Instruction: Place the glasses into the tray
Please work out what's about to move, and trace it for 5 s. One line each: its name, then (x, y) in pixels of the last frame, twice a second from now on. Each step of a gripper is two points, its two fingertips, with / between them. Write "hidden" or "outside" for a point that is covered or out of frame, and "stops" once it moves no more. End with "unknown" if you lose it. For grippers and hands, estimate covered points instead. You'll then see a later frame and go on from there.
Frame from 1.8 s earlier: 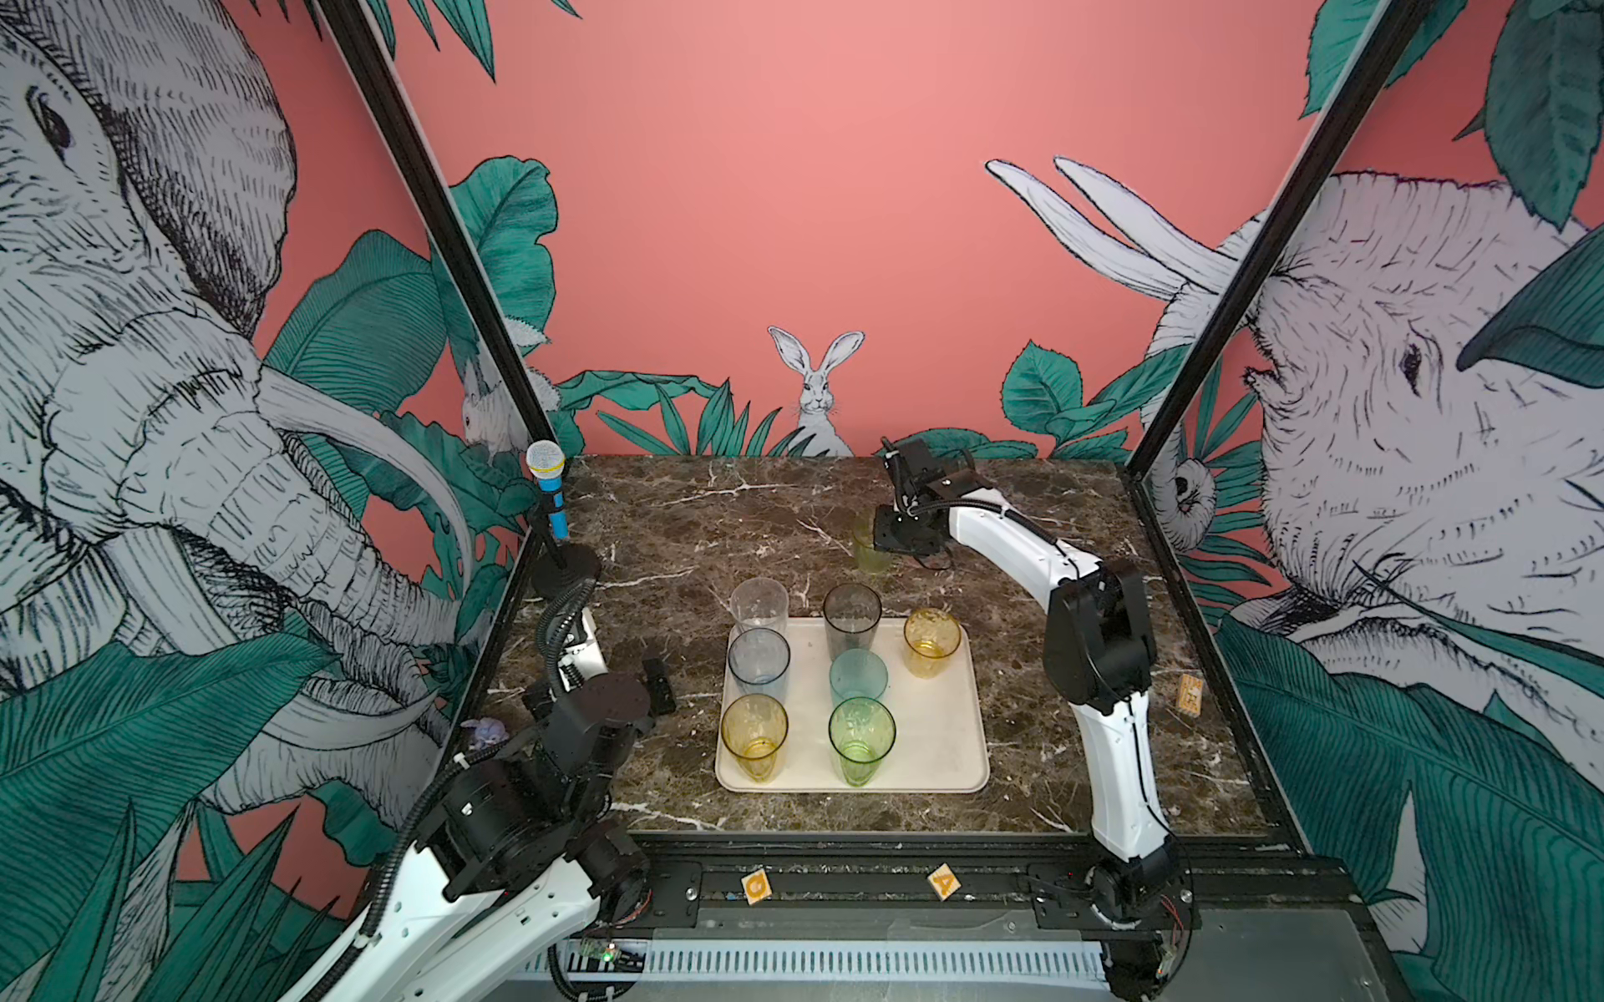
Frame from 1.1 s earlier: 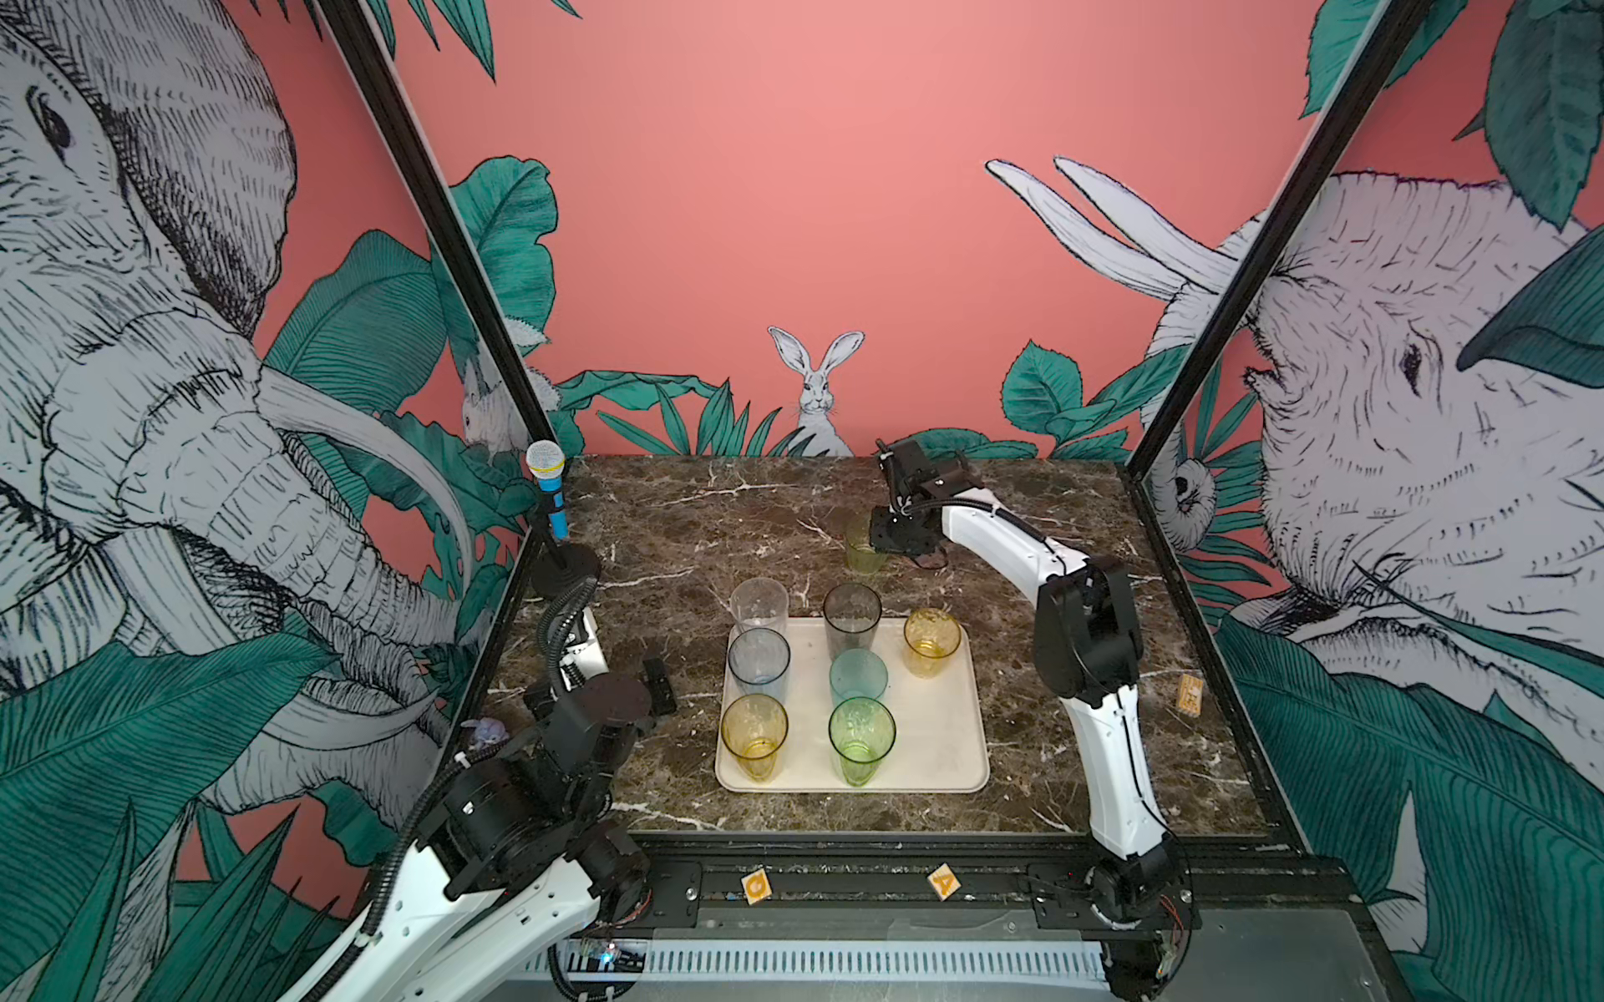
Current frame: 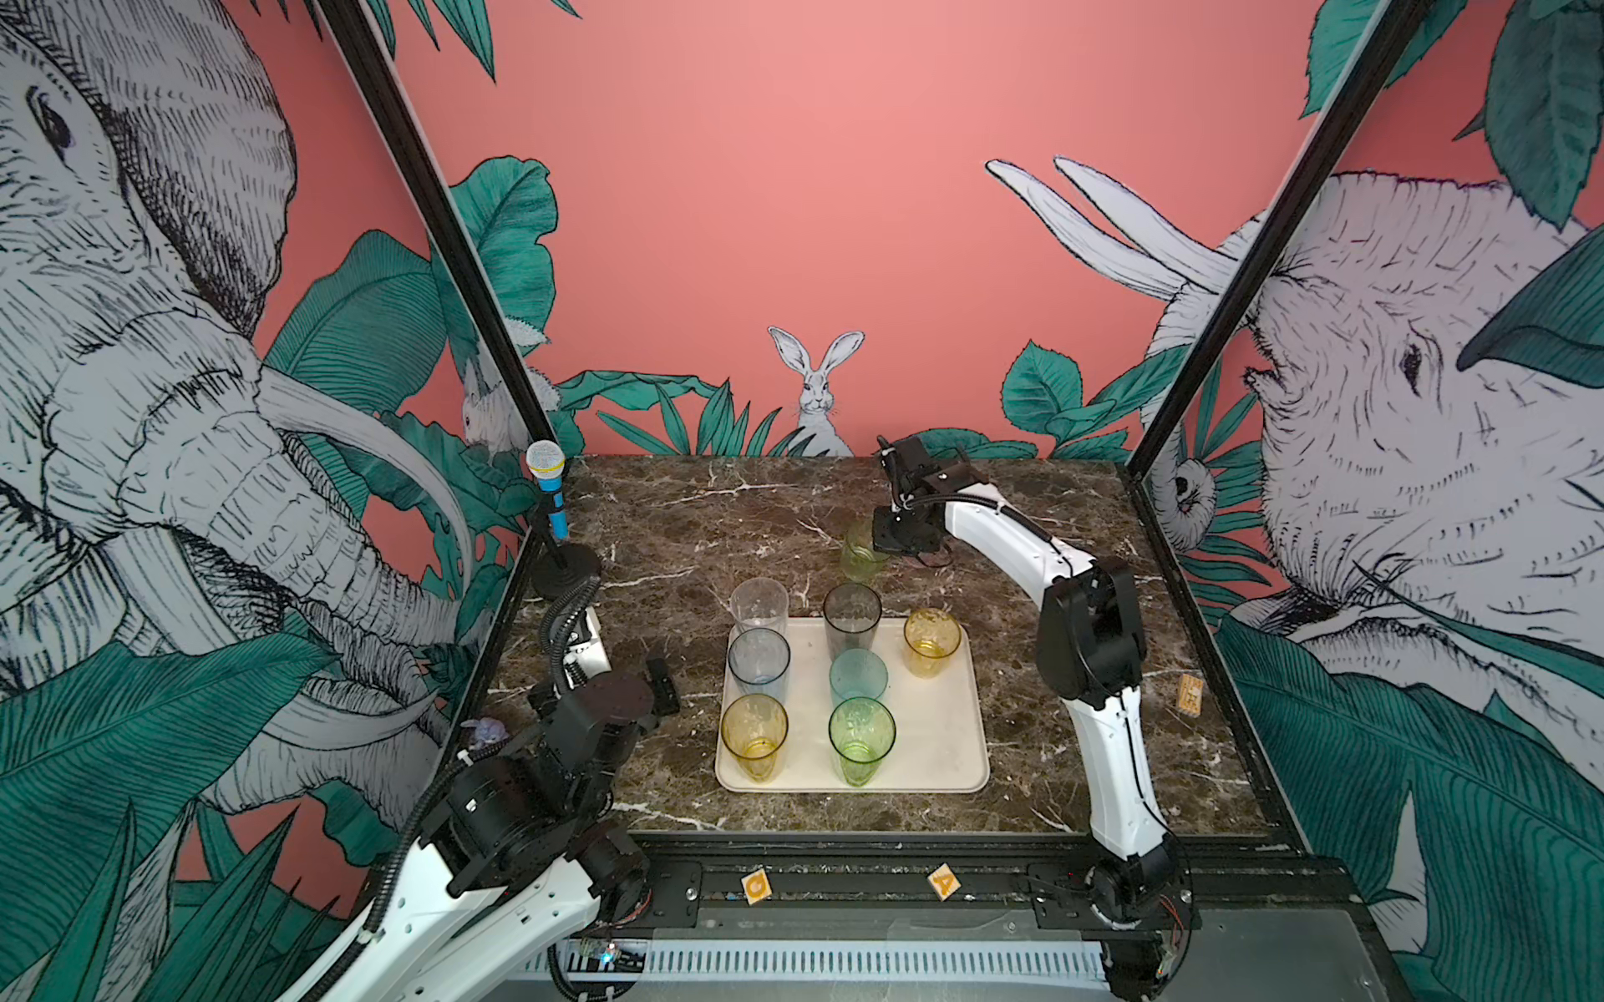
short green glass: (865, 546) (877, 506) (910, 526) (959, 571) (1011, 630) (1022, 694) (1003, 717) (967, 719) (949, 713) (946, 707) (942, 700)
robot's left gripper: (582, 666)/(660, 648) (592, 667)/(669, 650) (605, 680)/(678, 662) (604, 683)/(677, 665) (607, 683)/(680, 666) (611, 682)/(683, 665) (613, 683)/(684, 666) (620, 685)/(691, 668) stops
robot's right gripper: (885, 546)/(888, 547) (902, 507)/(906, 507) (937, 526)/(941, 526) (989, 567)/(993, 566) (1040, 624)/(1044, 623) (1054, 686)/(1058, 685) (1029, 714)/(1033, 713) (988, 718)/(992, 717) (970, 710)/(974, 709) (971, 707)/(975, 706) (962, 698)/(966, 697)

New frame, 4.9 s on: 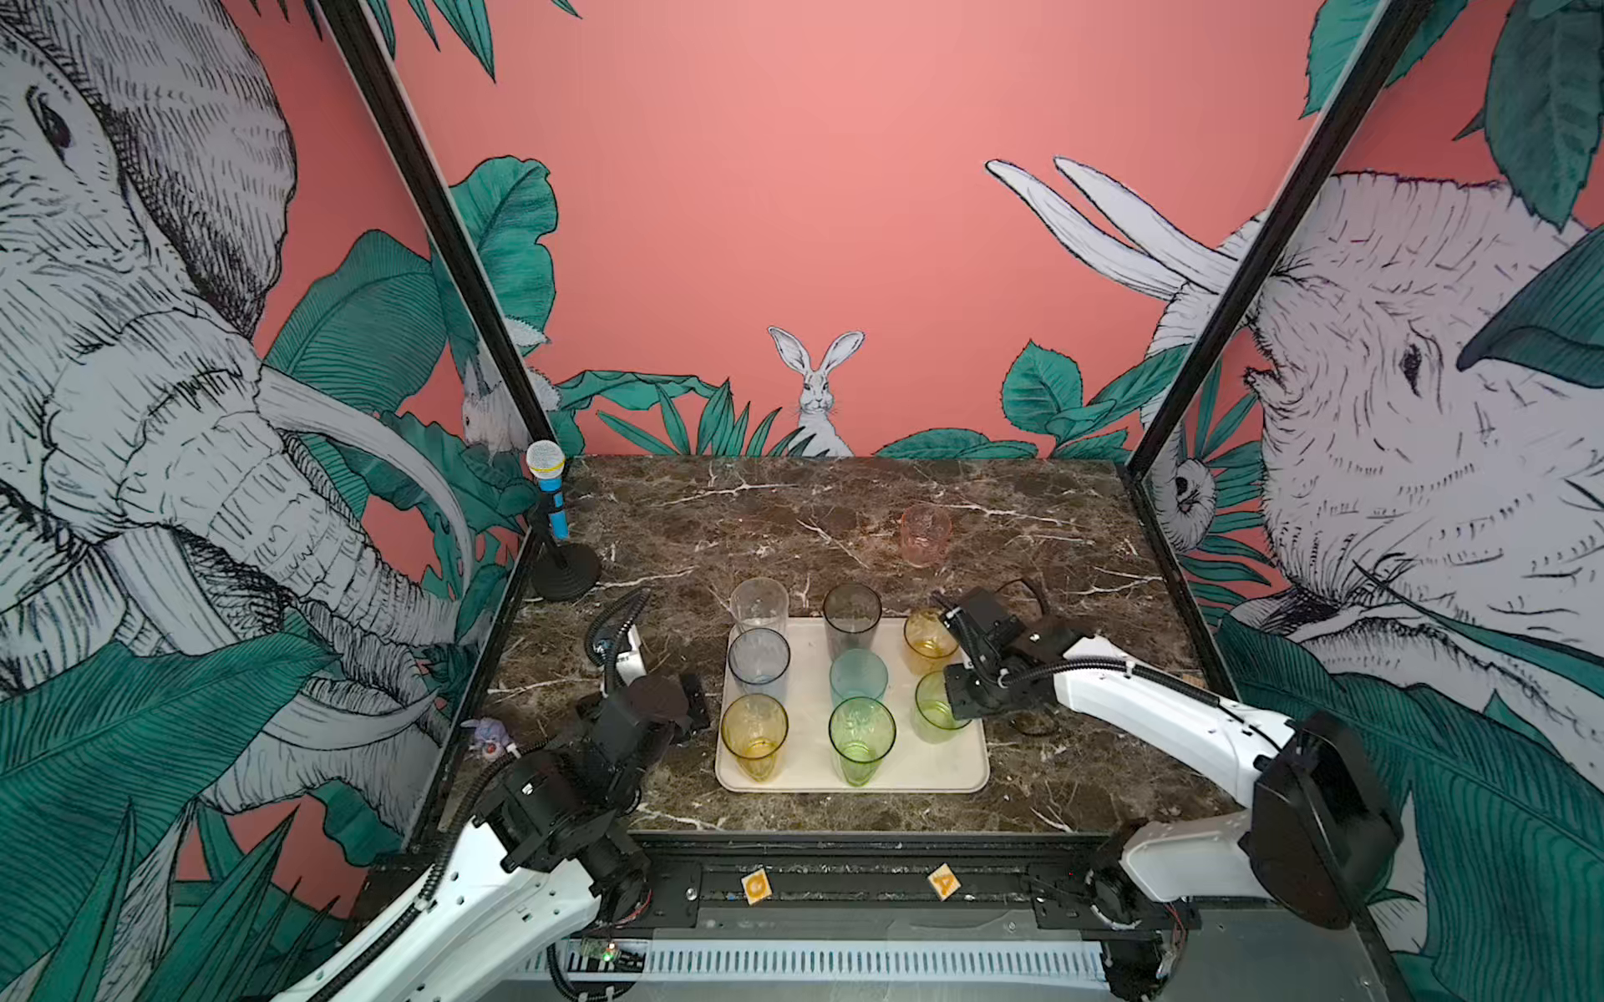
robot's right gripper: (964, 701)/(968, 700) (957, 687)/(961, 686) (959, 685)/(966, 684) (949, 678)/(975, 676) (953, 624)/(985, 622) (954, 548)/(986, 550) (949, 517)/(979, 522) (938, 516)/(964, 521) (932, 515)/(958, 520) (934, 525)/(949, 527) (939, 530)/(943, 531)

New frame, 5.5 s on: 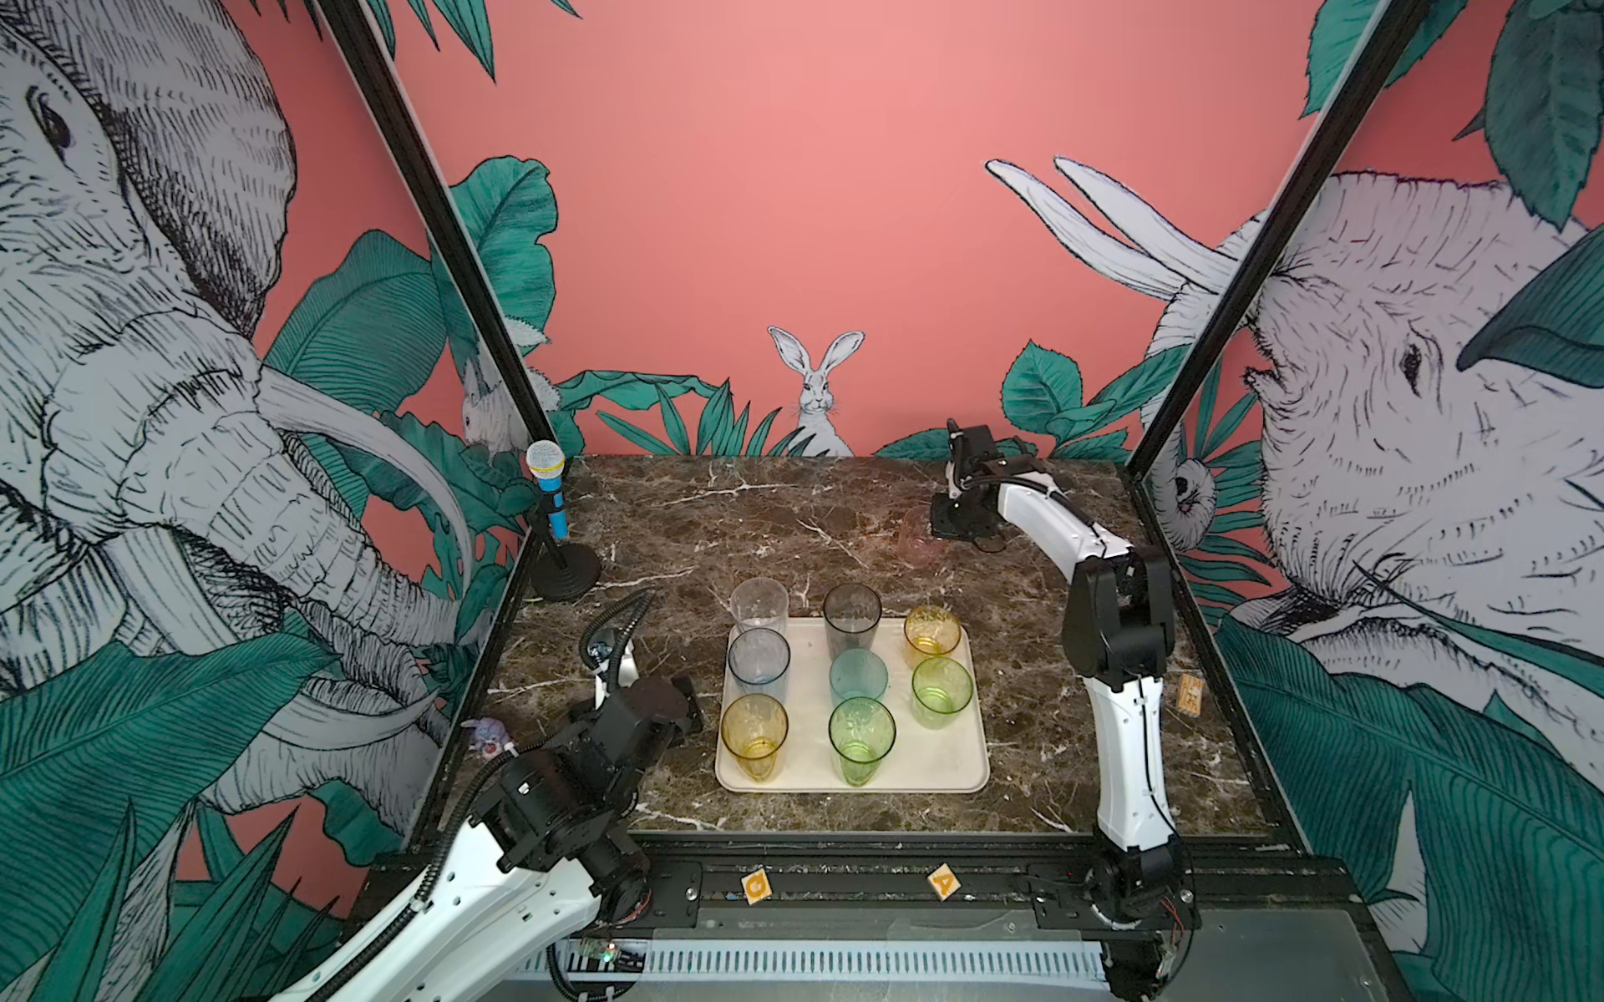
short pink glass: (920, 536) (939, 515) (965, 523) (992, 559) (1015, 621) (1034, 688) (1027, 747) (1001, 768) (973, 762) (965, 754) (955, 749)
robot's left gripper: (617, 694)/(687, 676) (617, 693)/(686, 674) (618, 693)/(687, 675) (618, 701)/(687, 683) (620, 713)/(688, 695) (616, 722)/(683, 703) (620, 726)/(686, 707) stops
robot's right gripper: (941, 531)/(944, 532) (955, 519)/(958, 519) (987, 505)/(991, 505) (1023, 547)/(1027, 547) (1045, 613)/(1049, 613) (1065, 677)/(1070, 676) (1058, 743)/(1063, 742) (1024, 759)/(1029, 758) (993, 752)/(998, 751) (985, 744)/(989, 743) (975, 739)/(980, 738)

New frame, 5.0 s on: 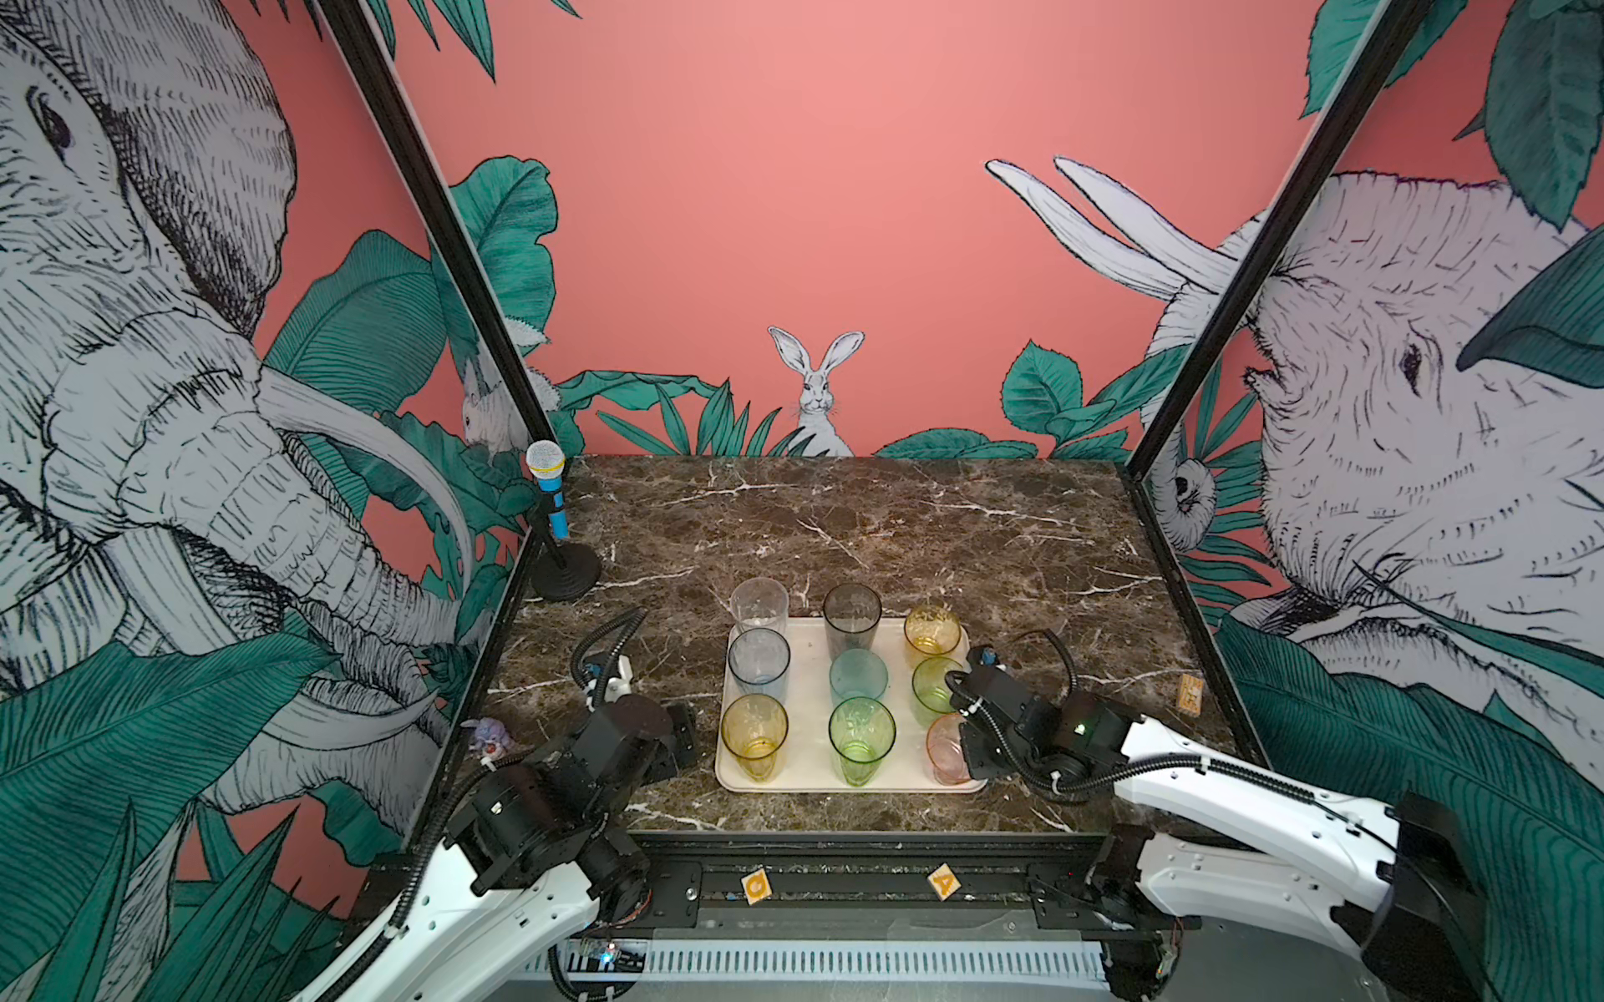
robot's left gripper: (628, 734)/(693, 715) (628, 734)/(693, 715) (628, 735)/(693, 716) (629, 735)/(694, 716) (613, 682)/(686, 667) (584, 614)/(666, 603) (581, 583)/(653, 579) (592, 611)/(657, 609) (612, 596)/(674, 598) stops
robot's right gripper: (975, 739)/(980, 738) (972, 740)/(976, 739) (964, 740)/(975, 737) (952, 734)/(985, 725) (968, 681)/(1014, 665) (987, 597)/(1060, 583) (1024, 554)/(1095, 554) (1055, 590)/(1121, 595) (1041, 598)/(1104, 602) stops

